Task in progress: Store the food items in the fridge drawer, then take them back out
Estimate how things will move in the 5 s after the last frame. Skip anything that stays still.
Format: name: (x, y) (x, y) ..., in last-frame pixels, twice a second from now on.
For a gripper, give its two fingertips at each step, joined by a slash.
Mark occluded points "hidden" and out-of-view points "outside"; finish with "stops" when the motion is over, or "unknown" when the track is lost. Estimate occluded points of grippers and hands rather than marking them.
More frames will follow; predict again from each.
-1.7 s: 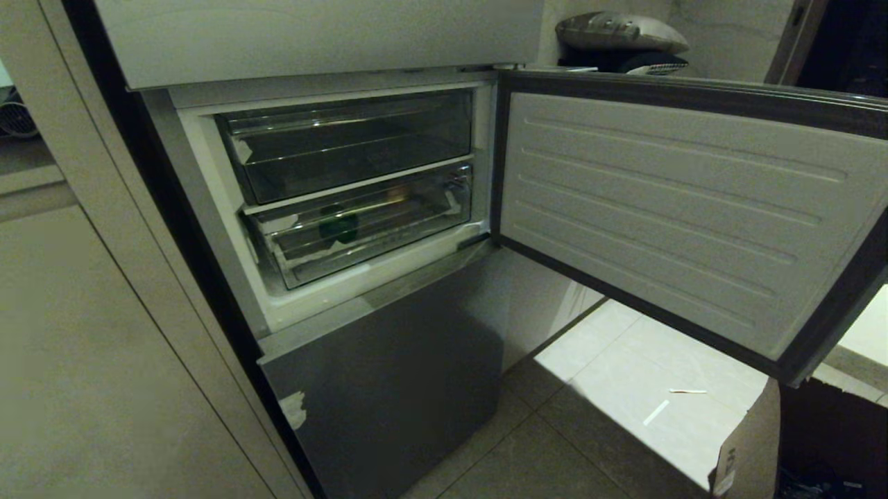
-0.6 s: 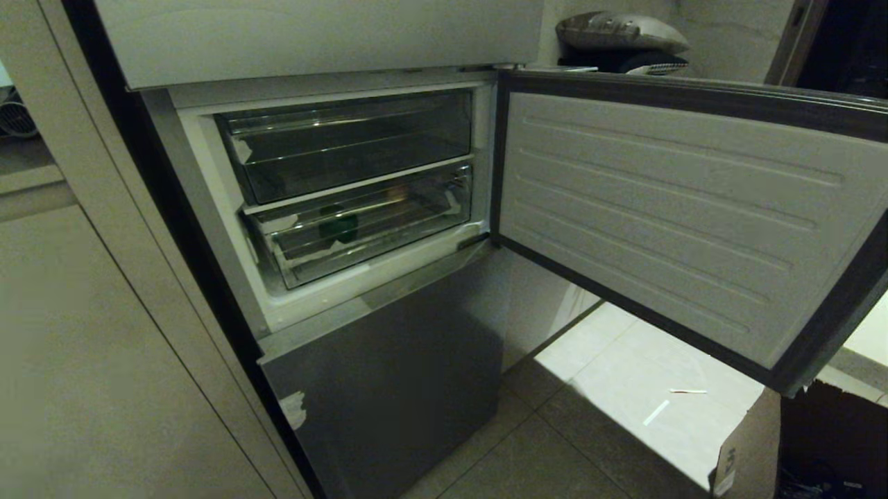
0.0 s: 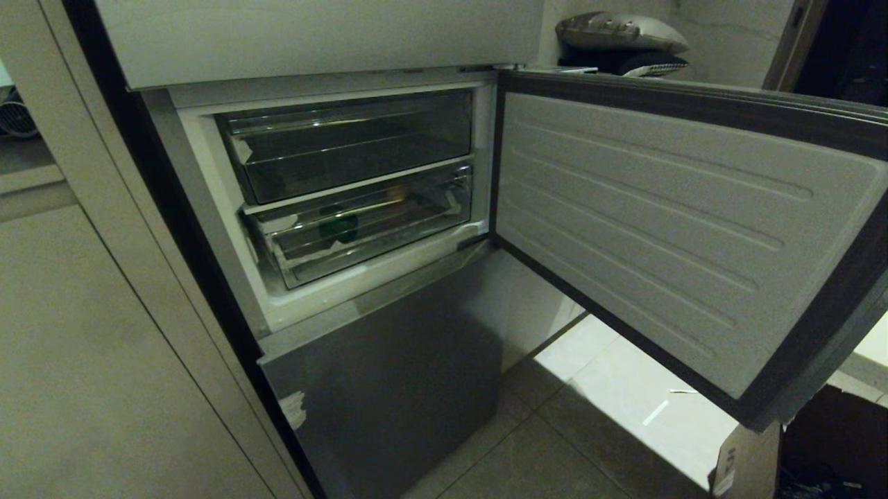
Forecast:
silver fridge door: (699, 230) (698, 241) (689, 253) (662, 258) (554, 247) (425, 231) (347, 216) (342, 202) stops
robot's right gripper: outside outside (815, 256)/(816, 256) (729, 222)/(730, 222) (571, 210)/(572, 209) (424, 171)/(426, 171) (395, 212)/(397, 212) (408, 217)/(410, 217) (511, 167)/(512, 167) outside outside

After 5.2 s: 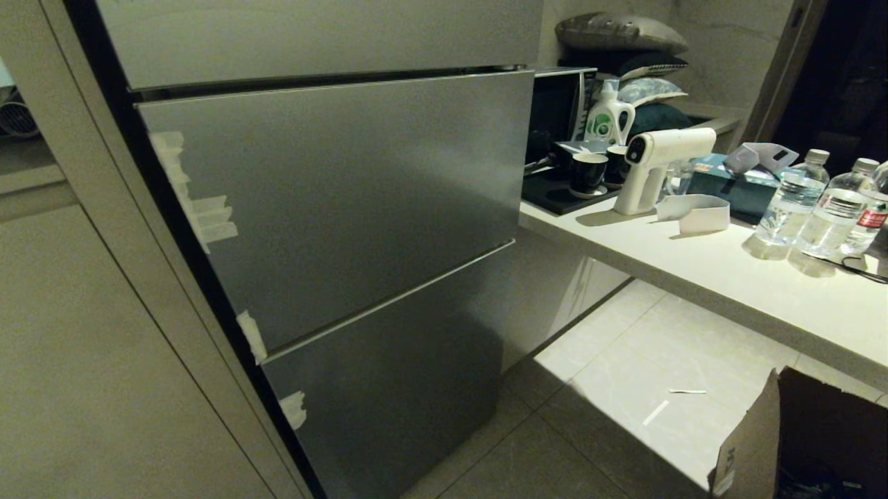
robot's left gripper: outside outside outside outside outside (76, 194)/(80, 194) (133, 196)/(136, 196) (152, 186)/(154, 186) (172, 186)/(175, 186) (183, 191)/(186, 191) (200, 195)/(203, 195)

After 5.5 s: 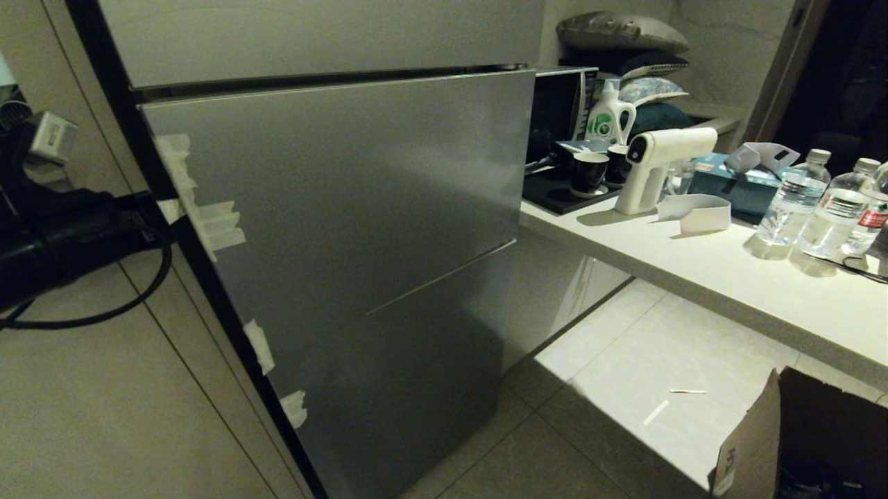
silver fridge door: (346, 207) (351, 216) (363, 230) (458, 250) (595, 261) (695, 247) (697, 232) (699, 217) (698, 214) (698, 213) (747, 220)
clear plastic fridge drawer: hidden hidden hidden hidden (364, 225) (364, 225) (364, 225) (364, 225) (364, 225) (364, 225) (422, 220)
green bell pepper: hidden hidden hidden hidden (337, 223) (337, 223) (337, 223) (337, 223) (337, 223) (337, 223) (390, 218)
round orange food item: hidden hidden hidden hidden (397, 194) (397, 194) (397, 194) (397, 194) (397, 194) (397, 194) (447, 193)
robot's left gripper: (205, 201)/(207, 201) (222, 212)/(224, 212) (238, 234)/(240, 235) (235, 252)/(238, 252) (153, 269)/(157, 270) outside outside outside outside stops

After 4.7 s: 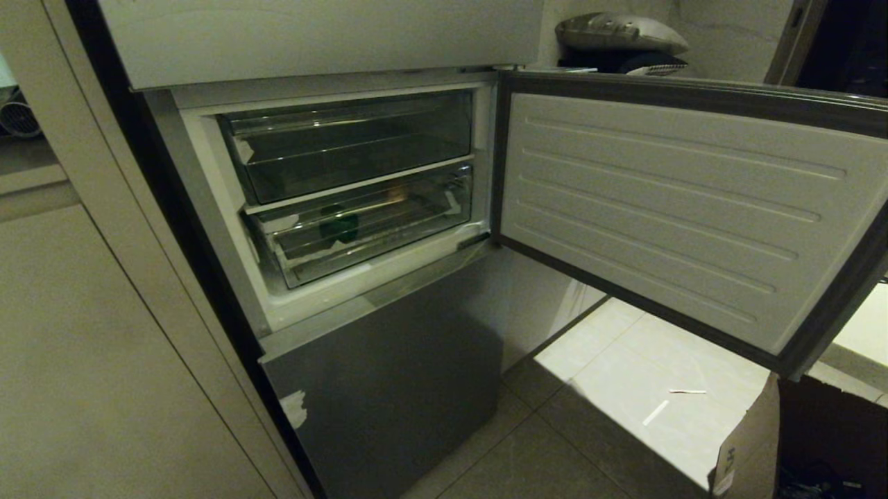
silver fridge door: (698, 213) (772, 224) (804, 224) (833, 223) (857, 222) stops
clear plastic fridge drawer: (364, 225) (451, 218) (518, 220) (585, 223) (642, 226) stops
green bell pepper: (337, 223) (416, 215) (476, 216) (534, 218) (584, 219) stops
round orange food item: (397, 194) (472, 193) (533, 197) (593, 201) (645, 205) stops
robot's right gripper: outside outside outside outside outside (754, 341)/(756, 341) (614, 279)/(630, 276) (566, 261)/(606, 253) (542, 251)/(591, 241) (533, 236)/(586, 228) (527, 231)/(581, 225)

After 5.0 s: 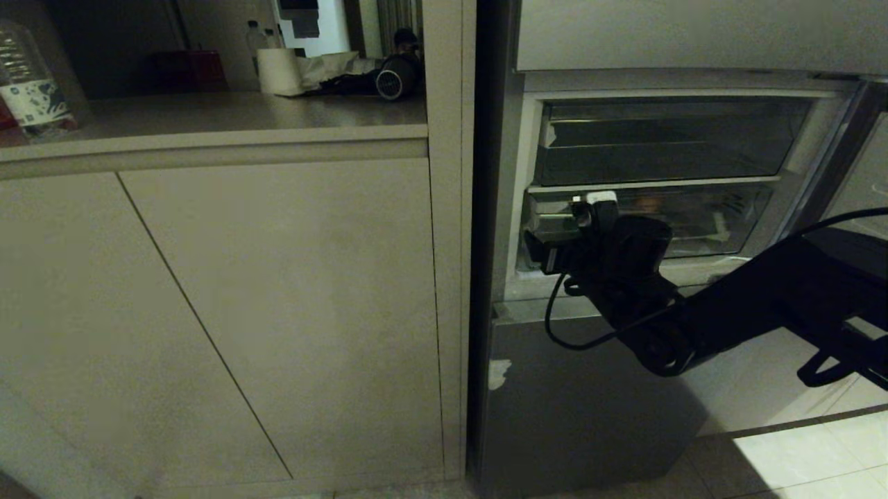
robot's right gripper: (527, 231)/(581, 225) (524, 228)/(578, 221) (524, 222)/(579, 216) stops

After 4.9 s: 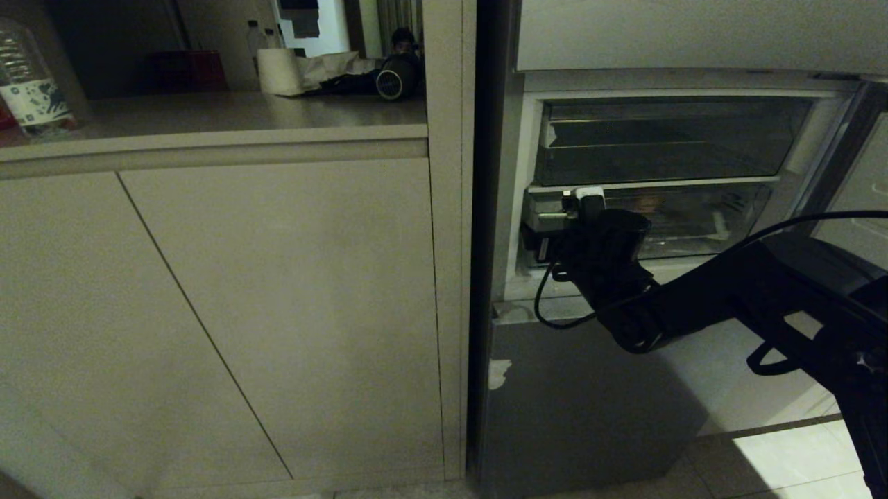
clear plastic fridge drawer: (642, 226) (642, 226) (642, 226) (642, 226) (651, 232) (662, 241) (672, 252) (679, 258) stops
green bell pepper: (584, 219) hidden hidden hidden hidden hidden hidden (623, 254) stops
round orange food item: (645, 205) (645, 205) (645, 205) (645, 205) (656, 210) (671, 216) (684, 222) (690, 227) stops
robot's right gripper: (524, 221)/(577, 217) (522, 213)/(575, 209) (526, 214)/(554, 211) (523, 212)/(525, 211) (527, 225)/(529, 224) (539, 238)/(542, 238) (544, 252)/(568, 249) (556, 265)/(608, 261) (584, 262)/(653, 258) (669, 243)/(709, 241) (869, 264)/(871, 264)

